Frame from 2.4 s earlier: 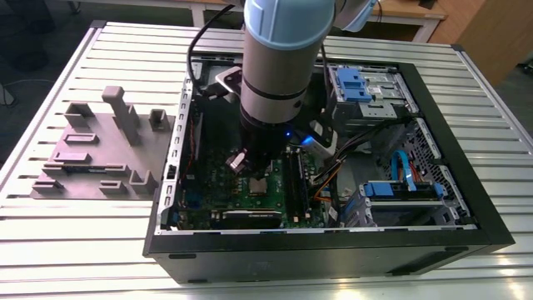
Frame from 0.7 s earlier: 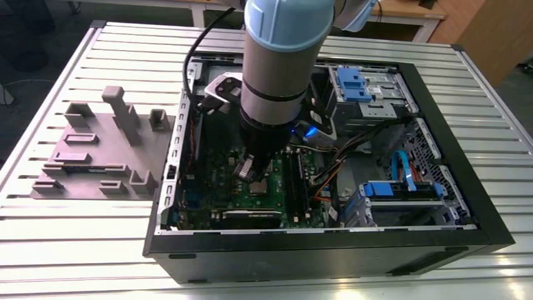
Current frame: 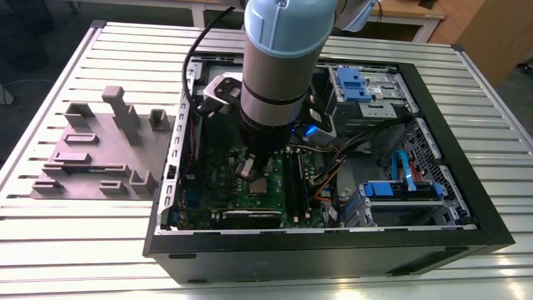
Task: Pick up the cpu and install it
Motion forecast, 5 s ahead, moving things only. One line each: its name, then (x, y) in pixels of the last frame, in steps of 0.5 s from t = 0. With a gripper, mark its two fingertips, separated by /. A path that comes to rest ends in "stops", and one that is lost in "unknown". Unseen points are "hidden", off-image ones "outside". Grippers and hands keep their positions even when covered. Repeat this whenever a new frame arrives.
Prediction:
gripper: (259, 176)/(259, 176) (259, 168)/(259, 168) (259, 164)/(258, 164) (260, 165)/(260, 165) (262, 165)/(262, 165) (267, 166)/(267, 166) (270, 166)/(270, 166) (273, 160)/(273, 160) stops

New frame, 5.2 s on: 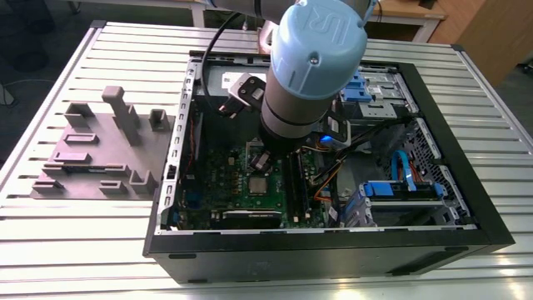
gripper: (274, 158)/(274, 158) (275, 155)/(275, 155) (277, 150)/(277, 150) (281, 148)/(281, 148) stops

